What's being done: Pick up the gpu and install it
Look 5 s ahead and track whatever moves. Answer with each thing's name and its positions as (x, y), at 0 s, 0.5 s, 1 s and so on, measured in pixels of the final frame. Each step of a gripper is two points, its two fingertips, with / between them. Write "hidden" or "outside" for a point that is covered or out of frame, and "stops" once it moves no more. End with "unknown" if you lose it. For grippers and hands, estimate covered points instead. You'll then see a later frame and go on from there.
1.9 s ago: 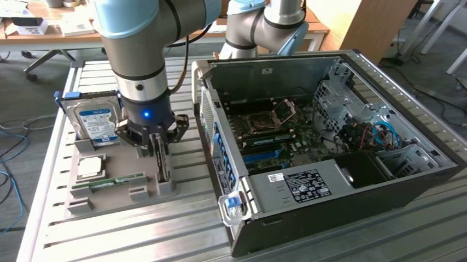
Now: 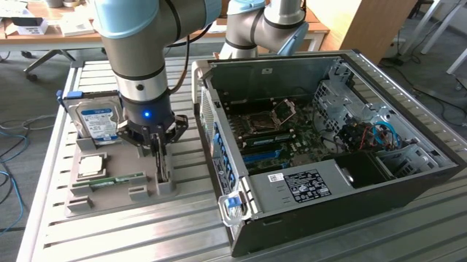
graphics card: (159, 152) (159, 152) (159, 152) (159, 152) (159, 151) (158, 147) (157, 143) (155, 137) (154, 131) (153, 124) (152, 116)
gripper: (164, 152)/(156, 153) (164, 152)/(156, 153) (163, 152)/(155, 153) (163, 152)/(155, 154) (163, 151)/(155, 153) (163, 149)/(155, 150) (162, 145)/(154, 146) (161, 140)/(153, 141) (160, 133)/(152, 135) (159, 126)/(150, 127) (158, 118)/(148, 119)

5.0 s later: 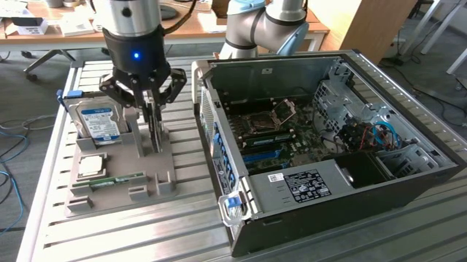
graphics card: (152, 116) (150, 109) (149, 101) (148, 95) (147, 91) (147, 87) (146, 83) (148, 82) (149, 82) (152, 82) (159, 81)
gripper: (158, 118)/(148, 119) (157, 110)/(147, 111) (155, 102)/(145, 103) (154, 94)/(144, 95) (153, 88)/(143, 89) (153, 85)/(142, 86) (152, 83)/(142, 84) (152, 83)/(142, 84) (153, 83)/(142, 84) (158, 82)/(147, 83) (164, 82)/(153, 83)

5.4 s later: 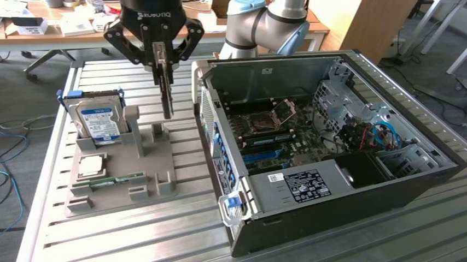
graphics card: (164, 81) (172, 80) (182, 79) (192, 78) (201, 77) (211, 76) (221, 76) (231, 75) (243, 74) (254, 73) (265, 71)
gripper: (169, 81)/(158, 82) (176, 81)/(165, 82) (184, 80)/(174, 81) (194, 79)/(184, 80) (204, 78)/(194, 79) (213, 77)/(204, 78) (223, 77)/(213, 78) (233, 76)/(224, 77) (245, 75)/(236, 76) (256, 74)/(247, 75) (267, 73)/(259, 74)

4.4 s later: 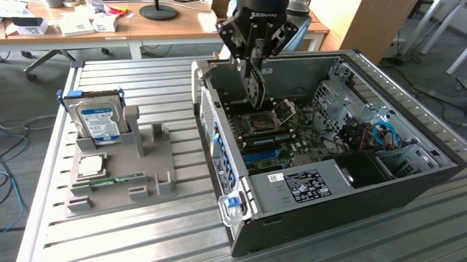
graphics card: (252, 73) (263, 72) (274, 70) (285, 69) (295, 67) (304, 67) (310, 66) (316, 65) (321, 65) (327, 64) (327, 64)
gripper: (254, 74)/(245, 75) (265, 73)/(257, 74) (276, 72)/(268, 73) (286, 71)/(279, 72) (297, 70)/(289, 71) (306, 70)/(299, 70) (315, 69)/(307, 69) (321, 68)/(314, 69) (329, 68)/(322, 68) stops

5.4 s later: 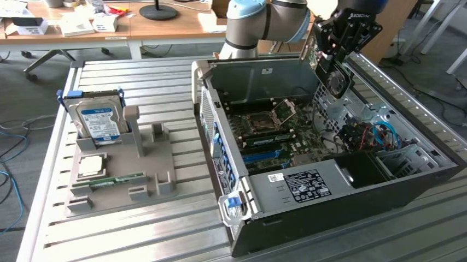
graphics card: (327, 64) (327, 64) (326, 64) (325, 64) (324, 65) (323, 65) (322, 66) (320, 66) stops

